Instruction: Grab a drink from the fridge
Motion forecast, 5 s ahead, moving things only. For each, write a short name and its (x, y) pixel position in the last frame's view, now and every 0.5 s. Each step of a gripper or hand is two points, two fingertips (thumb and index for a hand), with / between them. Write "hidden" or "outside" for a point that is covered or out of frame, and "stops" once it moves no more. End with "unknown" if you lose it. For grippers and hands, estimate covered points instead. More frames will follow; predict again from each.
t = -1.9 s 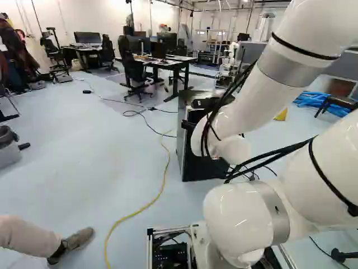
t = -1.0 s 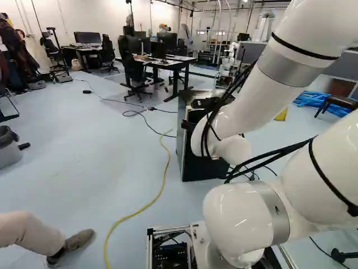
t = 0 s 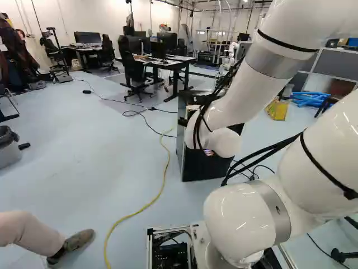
hand (upper, with wristwatch) on the right: outside outside outside outside outside outside outside outside outside (1, 235)/(19, 234) (11, 237)/(32, 233)
hand (lower, without wristwatch) on the left: outside outside outside outside outside outside outside outside outside (1, 256)/(13, 253) (14, 247)/(26, 252)
robot's right gripper: (182, 118)/(206, 119) (181, 119)/(204, 122) (179, 121)/(201, 125) (178, 118)/(200, 124) (178, 114)/(199, 122) (178, 117)/(197, 126) (178, 119)/(196, 128) (179, 117)/(195, 128) (178, 114)/(193, 126) (181, 114)/(196, 125) (184, 114)/(198, 125)

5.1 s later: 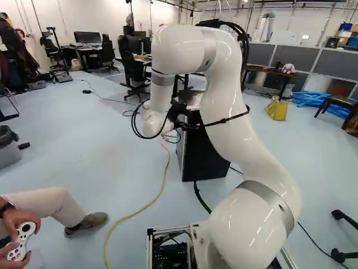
black mini fridge door: (211, 143) (211, 143) (211, 143) (211, 143) (211, 143) (211, 143) (211, 143) (211, 143) (212, 148) (214, 151) (215, 153)
hand (upper, with wristwatch) on the right: (15, 238)/(36, 233) (22, 236)/(41, 233) (23, 236)/(42, 232) (23, 236)/(42, 232) (23, 236)/(41, 232) (21, 237)/(41, 232) (19, 237)/(41, 231) (18, 238)/(41, 231) stops
robot's right gripper: (184, 114)/(199, 125) (186, 114)/(200, 125) (186, 113)/(200, 125) (187, 113)/(201, 125) (187, 113)/(201, 125) (188, 113)/(202, 125) (189, 113)/(203, 125) (191, 113)/(205, 125) (193, 115)/(208, 127) (194, 118)/(210, 130) (197, 121)/(213, 134)

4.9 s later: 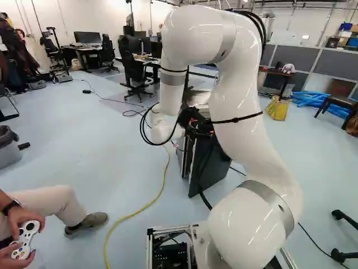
black mini fridge door: (215, 153) (215, 154) (217, 156) (220, 159) (226, 162) (233, 164) (242, 165) (251, 165) (259, 163) (263, 161) (266, 160)
robot's right gripper: (196, 121)/(213, 133) (201, 124)/(218, 137) (206, 129)/(224, 142) (212, 133)/(231, 148) (222, 137)/(242, 153) (233, 142)/(255, 159) (249, 148)/(271, 169) (264, 152)/(283, 175) (279, 153)/(294, 178) (294, 155)/(303, 180) (300, 156)/(308, 182)

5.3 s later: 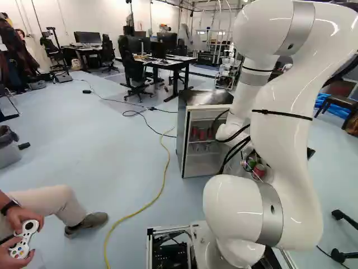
hand (upper, with wristwatch) on the right: (19, 233)/(39, 231) (19, 234)/(38, 231) (19, 235)/(37, 230) (19, 235)/(37, 230) (19, 236)/(37, 230) (19, 236)/(37, 230) (20, 235)/(37, 230) (21, 238)/(38, 234) (22, 242)/(38, 237) (25, 243)/(40, 237) (29, 240)/(43, 237)
hand (lower, without wristwatch) on the left: (21, 238)/(34, 250) (20, 238)/(34, 249) (19, 238)/(33, 249) (19, 238)/(33, 249) (18, 238)/(33, 249) (19, 239)/(33, 249) (19, 239)/(34, 249) (19, 244)/(35, 253) (20, 248)/(36, 256) (25, 248)/(40, 255) (28, 248)/(44, 254)
robot's right gripper: (295, 156)/(308, 182) (273, 147)/(295, 169) (250, 143)/(275, 158) (234, 143)/(258, 153) (224, 142)/(246, 149) (217, 141)/(237, 147) (210, 140)/(229, 144) (202, 141)/(219, 142) (194, 140)/(210, 139) (197, 138)/(213, 138) (197, 137)/(213, 137)

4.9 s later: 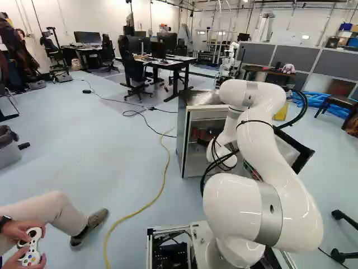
robot's right gripper: (198, 137)/(213, 137) (197, 136)/(212, 136) (196, 137)/(211, 136) (195, 136)/(210, 135) (196, 135)/(209, 134) (197, 135)/(207, 134) stops

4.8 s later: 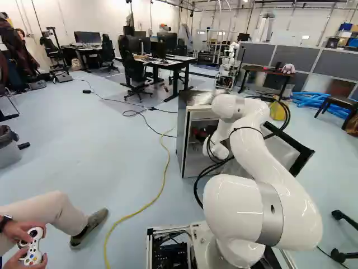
red soda can: (202, 134) (202, 134) (202, 134) (202, 134) (203, 133) (203, 133) (204, 133) (206, 134) (208, 134) (210, 134) (211, 133)
hand (upper, with wristwatch) on the right: (31, 241)/(44, 237) (30, 241)/(44, 237) (29, 240)/(44, 237) (29, 242)/(43, 237) (27, 243)/(43, 237) (24, 244)/(43, 237) (23, 245)/(43, 238) (23, 245)/(43, 238) (24, 244)/(43, 237) (25, 244)/(43, 237) (27, 243)/(43, 237)
hand (lower, without wristwatch) on the left: (28, 248)/(45, 254) (28, 257)/(45, 254) (29, 258)/(45, 254) (30, 256)/(44, 255) (31, 255)/(44, 255) (31, 255)/(44, 255) (30, 254)/(44, 256) (29, 254)/(44, 256) (29, 253)/(44, 256) stops
robot's right gripper: (196, 134)/(206, 132) (196, 134)/(205, 132) (195, 133)/(205, 132) (197, 133)/(203, 132) (198, 131)/(203, 130) (198, 132)/(203, 131) (200, 132)/(205, 132) (201, 132)/(207, 132) (203, 133)/(209, 132) (205, 133)/(212, 133) (207, 131)/(214, 131)

